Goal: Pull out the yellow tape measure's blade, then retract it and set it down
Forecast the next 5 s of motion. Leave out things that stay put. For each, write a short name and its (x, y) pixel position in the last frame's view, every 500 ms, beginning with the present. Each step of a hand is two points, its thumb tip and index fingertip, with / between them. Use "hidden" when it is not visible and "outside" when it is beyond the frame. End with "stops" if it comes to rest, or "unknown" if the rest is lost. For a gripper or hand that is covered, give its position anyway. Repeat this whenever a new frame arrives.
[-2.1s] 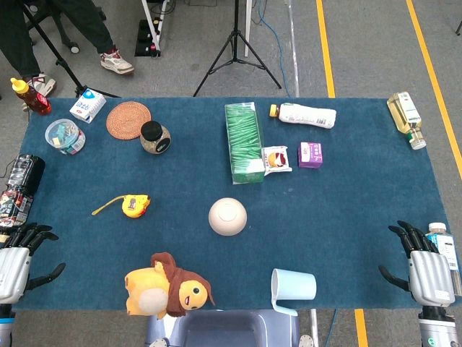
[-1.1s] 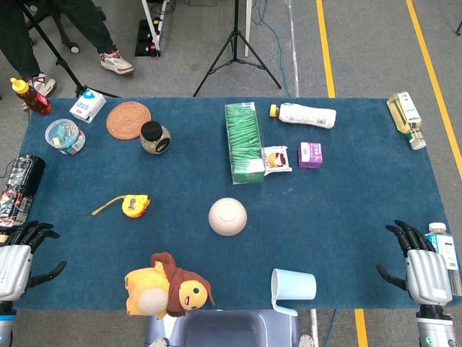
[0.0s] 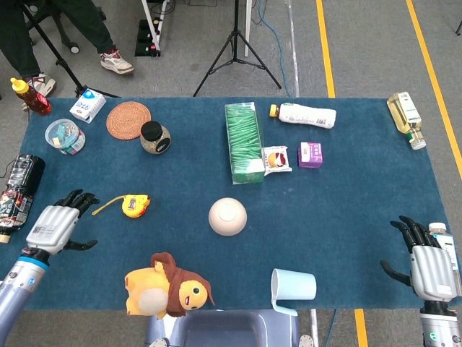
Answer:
yellow tape measure: (135, 205) (135, 205) (135, 205) (135, 205) (135, 205) (135, 205) (137, 204) (121, 200) (117, 200) (130, 203) (131, 202)
left robot hand: (97, 241)/(99, 202) (113, 231)/(121, 188) (127, 225)/(135, 187) (131, 222)/(137, 190) (127, 220)/(131, 190) (127, 218)/(130, 192) (130, 217)/(134, 190) (117, 213)/(119, 186) (115, 212)/(119, 182) (127, 214)/(134, 178) (124, 213)/(126, 179)
right robot hand: (381, 261)/(391, 223) (383, 259)/(393, 221) (385, 260)/(396, 221) (390, 261)/(402, 222) (391, 261)/(404, 223) (394, 262)/(407, 224) (395, 263)/(409, 225) (395, 263)/(410, 224) (397, 264)/(411, 225) stops

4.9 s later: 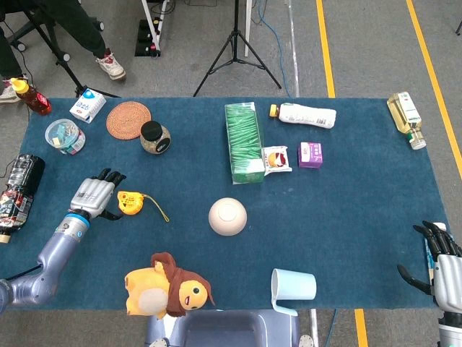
yellow tape measure: (131, 202) (131, 202) (130, 203) (126, 207) (126, 211) (126, 211) (127, 211) (132, 209) stops
left robot hand: (122, 215)/(126, 177) (137, 205)/(126, 188) (136, 208)/(125, 190) (127, 221)/(116, 200) (125, 236)/(115, 214) (109, 224)/(112, 189) (115, 221)/(120, 184) (131, 223)/(139, 185) (129, 223)/(136, 186) (133, 222)/(136, 191) (135, 221)/(138, 192)
right robot hand: (398, 265)/(414, 226) (400, 267)/(417, 228) (400, 267)/(416, 229) (398, 267)/(415, 229) (398, 267)/(415, 228) (399, 267)/(416, 229) (401, 268)/(418, 229) (404, 269)/(421, 231) stops

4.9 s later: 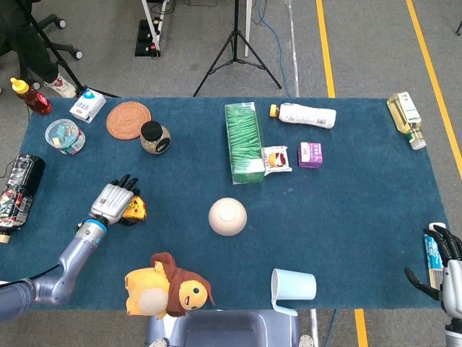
yellow tape measure: (134, 208) (132, 208) (133, 208) (139, 205) (154, 200) (176, 198) (196, 198) (217, 198) (225, 200) (233, 198) (241, 201)
left robot hand: (136, 221)/(139, 192) (131, 222)/(134, 192) (132, 221)/(135, 192) (138, 218)/(142, 189) (154, 213)/(160, 183) (175, 211)/(184, 179) (195, 211)/(205, 179) (215, 211)/(224, 179) (224, 213)/(232, 181) (233, 211)/(238, 179) (240, 214)/(245, 181)
right robot hand: (406, 269)/(424, 231) (405, 269)/(423, 231) (400, 267)/(417, 229) (383, 263)/(396, 224) (344, 255)/(349, 214) (301, 252)/(303, 207) (276, 244)/(282, 195) (257, 226)/(272, 179) (256, 220)/(272, 174) (250, 220)/(268, 174) (250, 215)/(269, 172)

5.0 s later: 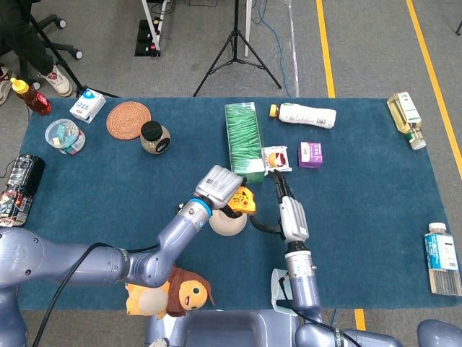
yellow tape measure: (241, 201) (240, 202) (240, 203) (235, 202) (231, 201) (230, 201) (224, 199) (206, 196) (188, 194) (176, 194) (166, 189)
left robot hand: (240, 214)/(245, 181) (240, 215)/(244, 184) (238, 217)/(241, 185) (233, 215)/(236, 184) (229, 214)/(234, 183) (229, 214)/(233, 183) (222, 213)/(226, 181) (204, 210)/(209, 178) (186, 207)/(191, 175) (174, 207)/(179, 176) (165, 202)/(169, 170)
right robot hand: (250, 215)/(269, 172) (250, 215)/(269, 172) (253, 214)/(271, 171) (264, 206)/(270, 177) (269, 202)/(267, 190) (272, 200)/(267, 198) (278, 199)/(273, 197) (293, 196)/(288, 194) (310, 196)/(304, 193) (328, 195)/(322, 192) (341, 195)/(334, 191)

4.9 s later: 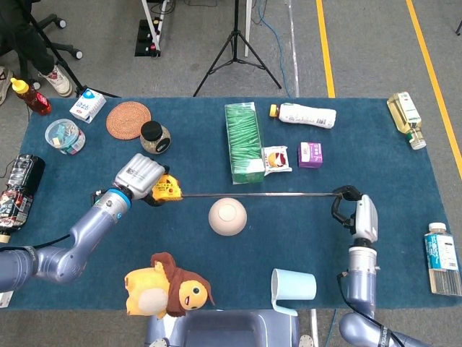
yellow tape measure: (166, 189) (167, 188) (181, 189) (202, 189) (217, 191) (205, 190) (185, 192) (161, 198) (148, 206) (167, 205) (167, 205)
left robot hand: (165, 202)/(169, 170) (165, 201)/(170, 169) (179, 202)/(184, 170) (200, 202)/(205, 170) (214, 204)/(219, 172) (203, 202)/(208, 170) (183, 202)/(187, 171) (160, 208)/(161, 178) (149, 214)/(147, 188) (138, 210)/(136, 178) (101, 218)/(98, 197)
right robot hand: (340, 195)/(333, 192) (347, 194)/(340, 191) (339, 194)/(330, 191) (314, 194)/(305, 191) (286, 203)/(291, 180) (294, 204)/(307, 172) (309, 203)/(325, 167) (320, 201)/(335, 165) (326, 198)/(341, 163) (334, 197)/(350, 160) (350, 204)/(357, 180)

